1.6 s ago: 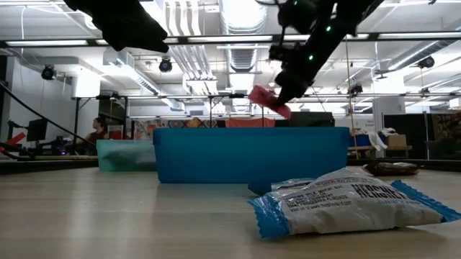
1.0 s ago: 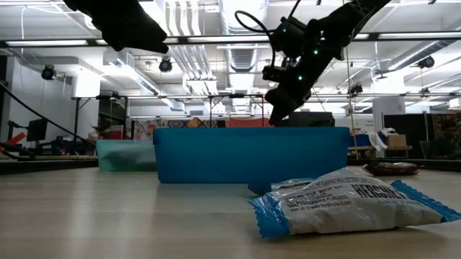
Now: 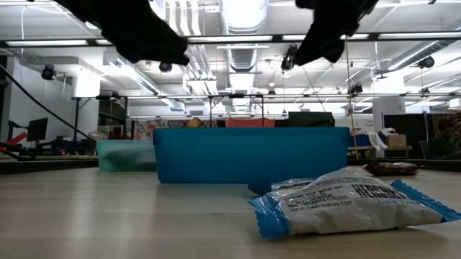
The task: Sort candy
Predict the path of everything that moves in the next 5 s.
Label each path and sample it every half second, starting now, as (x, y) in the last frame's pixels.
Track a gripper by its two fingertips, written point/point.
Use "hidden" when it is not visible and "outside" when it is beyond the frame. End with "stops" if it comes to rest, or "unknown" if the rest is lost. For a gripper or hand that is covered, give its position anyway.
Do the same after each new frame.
white and blue Hershey's candy: (297, 189) (297, 189) (297, 189) (297, 189) (297, 189) (297, 189) (297, 189) (297, 189) (298, 179) (299, 151) (288, 73)
robot's left gripper: (185, 61)/(183, 51) (214, 36)/(212, 15) (227, 71)/(229, 52) (280, 111)/(298, 102) (274, 157)/(294, 161) (273, 168)/(293, 173) (265, 184)/(283, 192) (265, 186)/(280, 194) (268, 186)/(277, 190) (274, 155)/(283, 157) (252, 60)/(255, 58)
robot's right gripper: (297, 59)/(297, 63) (379, 19)/(373, 29) (432, 39)/(422, 51) (436, 56)/(424, 68) (425, 56)/(413, 68) (420, 57)/(409, 67) (419, 57)/(409, 68) (419, 58)/(409, 67) (419, 58)/(409, 67) (418, 56)/(409, 65) (416, 52)/(407, 61)

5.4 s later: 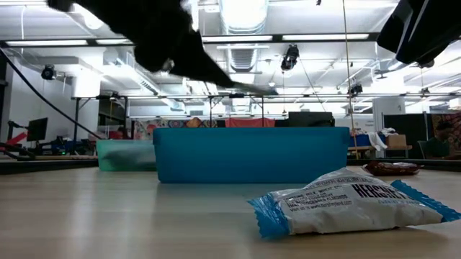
brown wrapped candy bar: (393, 169) (393, 169) (393, 169) (393, 169) (393, 169) (393, 169) (393, 169) (393, 168) (394, 164) (383, 137) (336, 76)
robot's left gripper: (228, 80)/(229, 82) (226, 110)/(228, 114) (221, 99)/(224, 102) (212, 28)/(212, 22) outside outside (180, 6)/outside (179, 15)/(176, 6) (181, 20)/(178, 12) (187, 23)/(185, 13) (229, 18)/(231, 8)
robot's right gripper: (415, 49)/(406, 60) (414, 48)/(404, 60) (391, 58)/(386, 68) (404, 23)/(400, 33) (431, 78)/(426, 79) (414, 127)/(397, 125) (404, 158)/(390, 155) (393, 162)/(382, 161) (389, 173)/(383, 172) (380, 139)/(379, 139) (328, 66)/(328, 68)

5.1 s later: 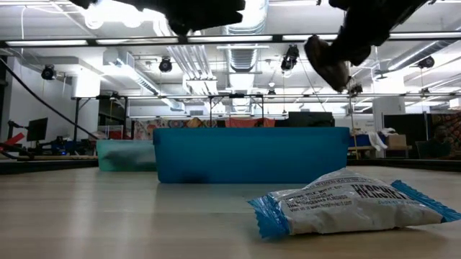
brown wrapped candy bar: (327, 63) (293, 66) (290, 68) (291, 67) (284, 66) (245, 69) (182, 103) (159, 121) (154, 130) hidden hidden
robot's left gripper: (239, 17)/(242, 7) (267, 41)/(272, 33) (276, 43)/(282, 34) (281, 51)/(285, 46) (281, 48)/(282, 47) (244, 46)/(244, 46) (181, 86)/(181, 86) (155, 109)/(155, 108) (154, 116)/(156, 115) (152, 121)/(160, 116) (173, 99)/(178, 91)
robot's right gripper: (320, 63)/(320, 64) (287, 66)/(287, 67) (283, 68)/(283, 69) (282, 67)/(283, 68) (282, 60)/(283, 67) (282, 43)/(283, 53) (282, 44)/(284, 54) (282, 44)/(284, 54) (282, 44)/(284, 55) (282, 44)/(284, 55) (285, 48)/(288, 61)

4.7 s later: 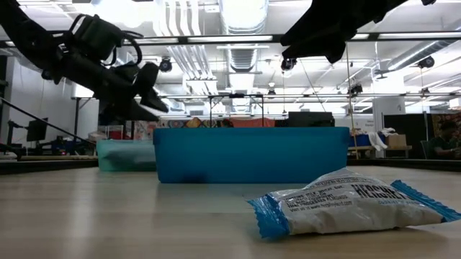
robot's left gripper: (157, 119)/(166, 112) (183, 79)/(186, 70) (180, 60)/(184, 55) (179, 66)/(182, 61) stops
robot's right gripper: (282, 45)/(284, 55) (291, 41)/(294, 61) (400, 77)/(406, 100) outside outside outside outside outside outside outside outside

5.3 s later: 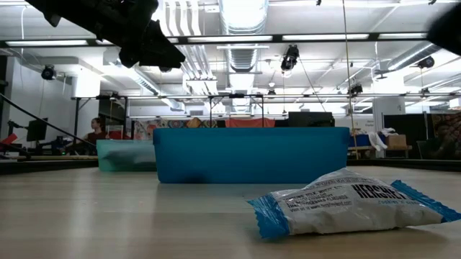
robot's left gripper: (179, 64)/(183, 60) (180, 64)/(183, 59) (179, 62)/(183, 57) (179, 60)/(182, 54) (185, 58)/(187, 49) (201, 49)/(199, 38) (220, 43)/(215, 26) (247, 48)/(248, 21) (291, 104)/(305, 89) (303, 127)/(333, 118) (312, 187)/(352, 211)
robot's right gripper: outside (320, 32)/(318, 33) (273, 90)/(273, 90) (274, 113)/(275, 112) (264, 105)/(268, 104) (304, 33)/(296, 57) outside outside outside outside outside

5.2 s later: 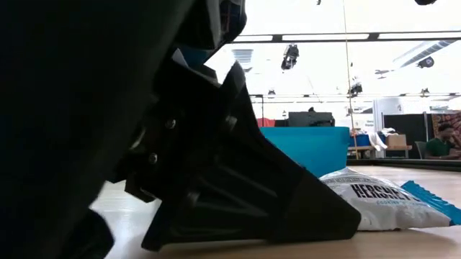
white and blue Hershey's candy: (357, 204) (352, 199) (300, 89) (267, 63) (245, 91) (227, 115) (227, 115) hidden hidden hidden hidden
robot's left gripper: (310, 194)/(342, 217) (316, 197)/(329, 208) (296, 62)/(302, 57) (217, 57)/(214, 57) (215, 103)/(215, 103) (216, 117)/(217, 116) (217, 116)/(218, 115) (218, 109)/(220, 106) (185, 31)/(180, 25) (134, 41)/(133, 40) (119, 45)/(119, 45)
robot's right gripper: outside outside outside outside outside/(285, 1) (286, 28)/(286, 33) (294, 22)/(293, 26) (294, 26)/(292, 29) (280, 20)/(276, 24) (297, 42)/(294, 44) (332, 47)/(330, 48)

